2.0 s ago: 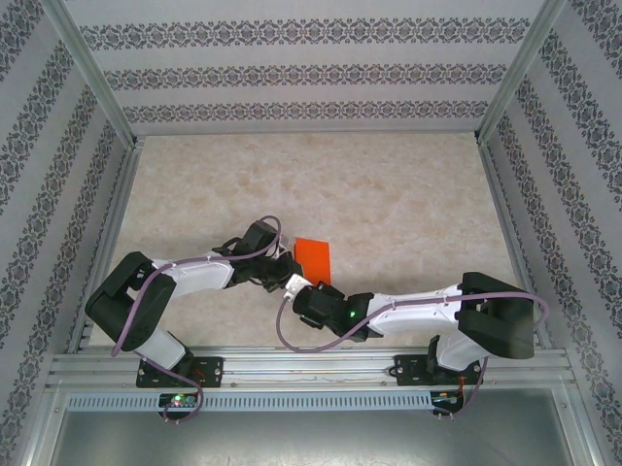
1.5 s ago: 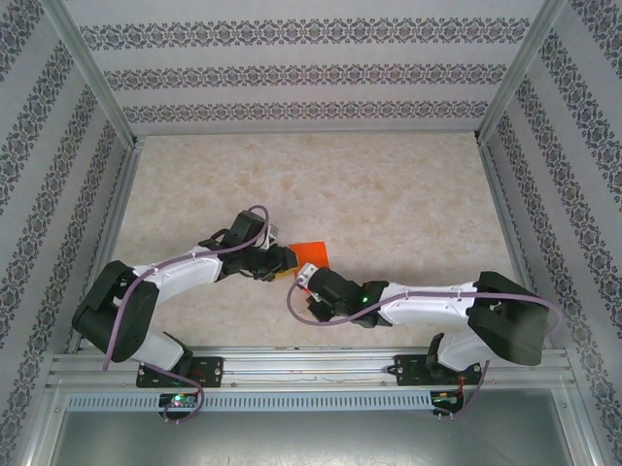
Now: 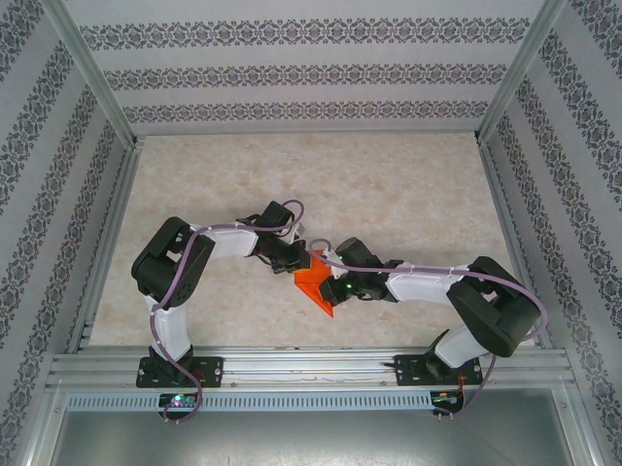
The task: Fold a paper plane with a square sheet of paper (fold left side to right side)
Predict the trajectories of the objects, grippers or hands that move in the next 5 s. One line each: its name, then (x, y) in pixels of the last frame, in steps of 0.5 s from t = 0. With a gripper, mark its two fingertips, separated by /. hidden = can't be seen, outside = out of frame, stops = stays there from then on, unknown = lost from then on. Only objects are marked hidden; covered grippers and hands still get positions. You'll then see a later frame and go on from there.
robot's left gripper: (309, 270)/(310, 269) (309, 270)/(310, 270) (310, 270)/(310, 269) (310, 270)/(310, 270) (311, 270)/(311, 270) (311, 270)/(311, 269) (311, 270)/(311, 269) (311, 270)/(311, 269) (311, 270)/(311, 269) (304, 261)/(308, 260) (292, 269)/(294, 269)

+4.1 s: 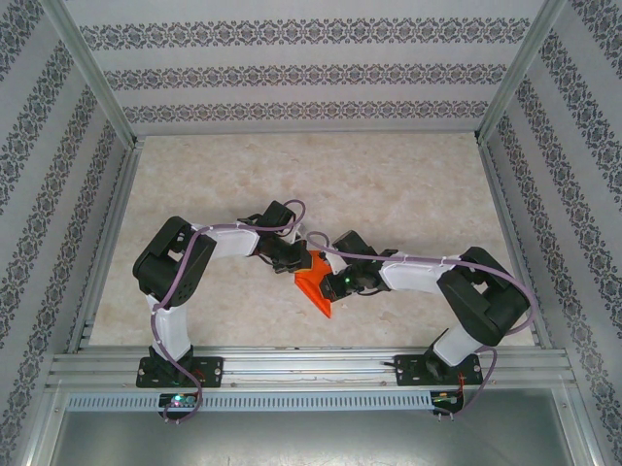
robot's left gripper: (310, 270)/(311, 269) (301, 255)/(305, 255) (293, 273)/(295, 272) (310, 285)/(311, 284) (308, 285)/(309, 284) stops
robot's right gripper: (322, 292)/(323, 292) (320, 291)/(320, 291) (318, 291)/(320, 291) (318, 291)/(319, 291) (317, 291)/(319, 291) (317, 291)/(319, 290) (317, 291)/(319, 291) (314, 289)/(321, 287) (325, 289)/(327, 289) (319, 303)/(320, 303) (317, 307)/(318, 307)

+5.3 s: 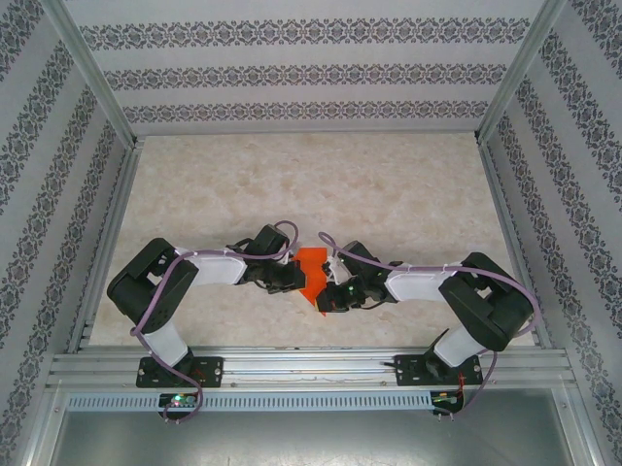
robot's left gripper: (305, 287)/(305, 287) (305, 287)/(305, 287) (305, 288)/(306, 287) (305, 288)/(306, 288) (306, 288)/(306, 288) (304, 286)/(307, 286) (301, 288)/(302, 288) (307, 289)/(308, 289) (306, 287)/(307, 287) (292, 276)/(292, 276) (280, 264)/(280, 264)

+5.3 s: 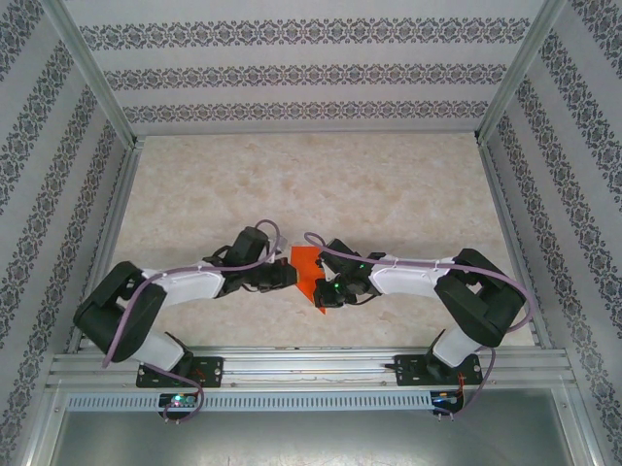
robot's left gripper: (299, 280)/(299, 280) (305, 284)/(305, 284) (304, 284)/(305, 284) (305, 284)/(305, 284) (305, 284)/(305, 284) (307, 283)/(308, 283) (307, 283)/(308, 283) (312, 283)/(312, 283) (298, 265)/(305, 263) (283, 267)/(291, 263) (280, 269)/(290, 264)
robot's right gripper: (319, 304)/(319, 304) (319, 304)/(319, 304) (318, 302)/(318, 302) (307, 294)/(307, 294) (307, 294)/(307, 294) (313, 298)/(313, 298) (329, 310)/(329, 310) (338, 288)/(348, 289) (328, 280)/(340, 277) (322, 279)/(331, 276) (327, 271)/(327, 271)

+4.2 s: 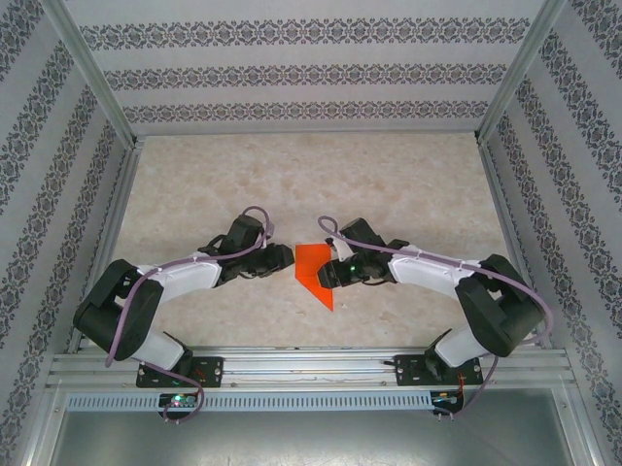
robot's left gripper: (286, 264)/(294, 260) (281, 267)/(290, 262) (284, 268)/(294, 262) (297, 261)/(303, 257) (306, 256)/(310, 254) (315, 249)/(318, 247) (315, 249)/(318, 247) (315, 247)/(318, 245) (291, 243)/(295, 239) (271, 246)/(276, 243) (278, 261)/(283, 257)
robot's right gripper: (321, 280)/(334, 277) (326, 277)/(329, 276) (329, 273)/(329, 273) (331, 273)/(331, 273) (338, 270)/(347, 268) (323, 295)/(336, 288) (320, 290)/(333, 283) (328, 289)/(331, 288) (329, 289)/(329, 289) (326, 292)/(326, 292) (323, 292)/(323, 292)

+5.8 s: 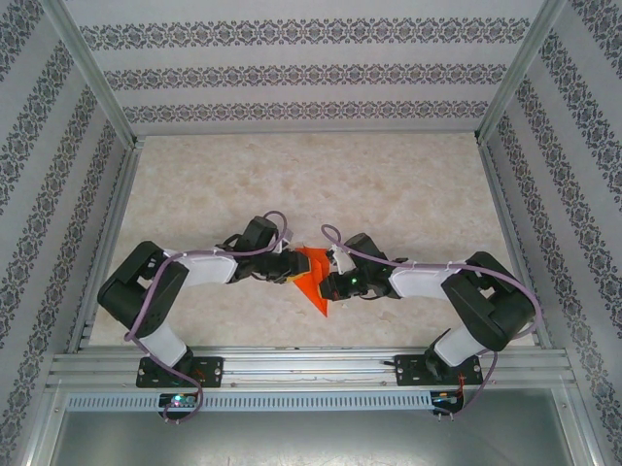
robot's right gripper: (319, 293)/(319, 293) (318, 293)/(318, 293) (317, 293)/(321, 292) (321, 277)/(330, 278) (320, 280)/(327, 282) (321, 280)/(322, 280) (327, 282)/(327, 282) stops

